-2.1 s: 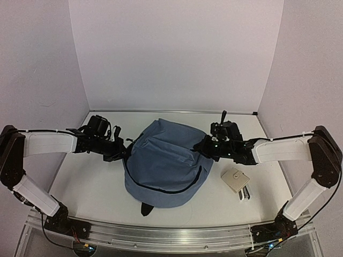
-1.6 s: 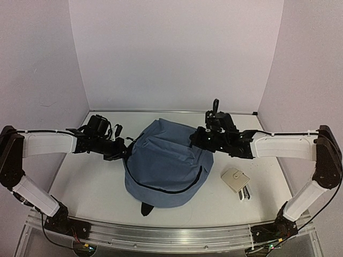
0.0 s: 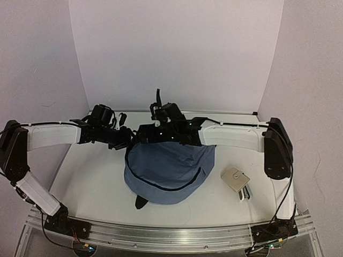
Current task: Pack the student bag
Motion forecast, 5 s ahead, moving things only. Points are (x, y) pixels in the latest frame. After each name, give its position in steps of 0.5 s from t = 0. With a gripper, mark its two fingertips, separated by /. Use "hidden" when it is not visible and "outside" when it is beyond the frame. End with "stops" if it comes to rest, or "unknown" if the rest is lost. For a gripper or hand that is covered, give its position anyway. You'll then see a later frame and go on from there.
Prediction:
blue backpack: (168, 161) (168, 161) (168, 161) (166, 161) (162, 161) (160, 162) stops
robot's left gripper: (132, 144)/(139, 141) (120, 150)/(133, 141) (125, 164)/(131, 159) (123, 152)/(124, 151) (118, 129)/(129, 126) (132, 125)/(148, 120) (144, 148)/(158, 146) (145, 153)/(149, 152) (147, 152)/(148, 152) stops
robot's right gripper: (139, 134)/(159, 132) (183, 127)/(201, 127) (192, 134)/(199, 133) (199, 141)/(199, 141) (191, 160)/(191, 160) (191, 156)/(194, 157) (190, 152)/(197, 153) (177, 144)/(188, 145) (156, 158)/(174, 155) (159, 161)/(177, 157) (168, 156)/(178, 154)

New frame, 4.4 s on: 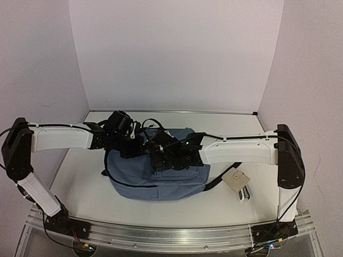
robot's left gripper: (147, 153)/(147, 153) (147, 152)/(148, 152) (152, 150)/(155, 148) (148, 145)/(153, 142) (149, 154)/(151, 153) (162, 151)/(163, 150) (170, 156)/(172, 155) (172, 155)/(173, 154) (161, 155)/(167, 152) (141, 151)/(155, 145) (133, 151)/(149, 143)
robot's right gripper: (155, 160)/(174, 156) (164, 159)/(179, 156) (179, 151)/(180, 151) (180, 147)/(180, 148) (177, 147)/(177, 147) (176, 147)/(176, 147) (177, 147)/(177, 147) (179, 144)/(179, 144) (188, 128)/(208, 134) (230, 153)/(245, 162) (239, 169)/(251, 178)

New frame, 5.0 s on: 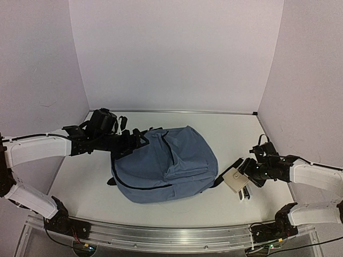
beige wallet: (235, 179) (234, 179) (235, 175) (228, 140) (195, 144) (185, 140) (166, 142) (130, 137) (132, 145) (150, 146) (164, 147)
robot's left gripper: (132, 151)/(148, 143) (132, 151)/(148, 142) (130, 150)/(145, 141) (150, 141)/(163, 137) (170, 146)/(180, 143) (177, 140)/(180, 138) (156, 140)/(157, 139) (122, 137)/(123, 135) (126, 144)/(127, 142) (149, 147)/(150, 146) (160, 143)/(161, 141)
robot's right gripper: (239, 169)/(251, 178) (239, 175)/(248, 181) (243, 170)/(244, 171) (238, 136)/(239, 137) (204, 137)/(204, 137) (195, 134)/(196, 134) (188, 131)/(199, 135) (171, 147)/(185, 145) (174, 148)/(174, 148) (174, 142)/(175, 142) (172, 142)/(173, 142)

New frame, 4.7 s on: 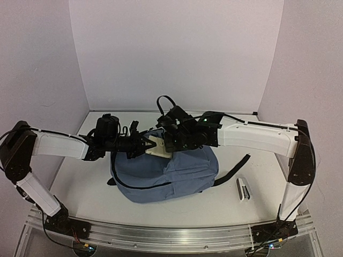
beige wallet: (159, 147) (168, 147) (175, 147) (175, 147) hidden hidden hidden hidden hidden hidden hidden
white and grey stapler: (243, 189) (243, 189) (243, 189) (243, 189) (243, 189) (243, 189) (243, 189) (243, 189) (243, 189) (241, 188) (229, 161)
robot's left gripper: (154, 146)/(155, 145) (168, 145)/(169, 144) (160, 147)/(166, 141) (162, 148)/(164, 146) (175, 149)/(175, 149) (157, 149)/(164, 145) (130, 150)/(144, 142) (120, 150)/(134, 140) (120, 149)/(134, 139) (119, 152)/(134, 142) (126, 143)/(139, 136)
robot's right gripper: (173, 142)/(173, 142) (172, 141)/(172, 141) (173, 141)/(174, 141) (174, 141)/(174, 141) (175, 141)/(175, 141) (169, 135)/(189, 136) (220, 141)/(242, 148) (236, 174)/(254, 181) (237, 183)/(250, 187) (238, 185)/(245, 187) (231, 157)/(237, 160)

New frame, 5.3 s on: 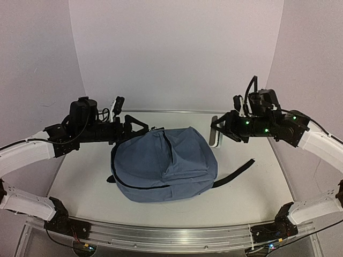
white and grey stapler: (216, 132) (182, 122) (157, 115) (147, 124) (137, 137) (146, 154) (162, 157) (168, 152) (173, 147) (171, 147) hidden
robot's left gripper: (137, 134)/(148, 128) (157, 126)/(161, 123) (164, 124)/(163, 122) (157, 132)/(159, 129) (138, 145)/(143, 141) (147, 163)/(151, 159) (163, 165)/(168, 162) (173, 158)/(177, 155) (176, 153)/(181, 150) (166, 154)/(175, 150) (174, 155)/(176, 153)
robot's right gripper: (213, 127)/(219, 131) (158, 114)/(163, 118) (154, 108)/(158, 112) (158, 112)/(170, 119) (172, 134)/(188, 135) (169, 146)/(179, 145) (175, 143)/(175, 143) stops

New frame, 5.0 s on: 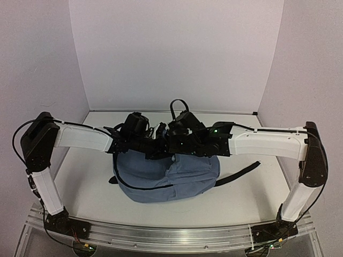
robot's left gripper: (174, 155)/(176, 153) (181, 156)/(184, 155) (146, 143)/(158, 139) (137, 138)/(150, 132) (152, 138)/(160, 132) (153, 137)/(155, 135) (152, 137)/(155, 135) (149, 137)/(157, 131) (157, 144)/(166, 140) (162, 145)/(168, 141) (165, 140)/(165, 139)
robot's right gripper: (174, 143)/(174, 143) (175, 143)/(175, 143) (166, 131)/(179, 133) (166, 129)/(175, 131) (167, 132)/(168, 133) (171, 140)/(171, 140) (170, 150)/(170, 150) (174, 156)/(174, 156) stops

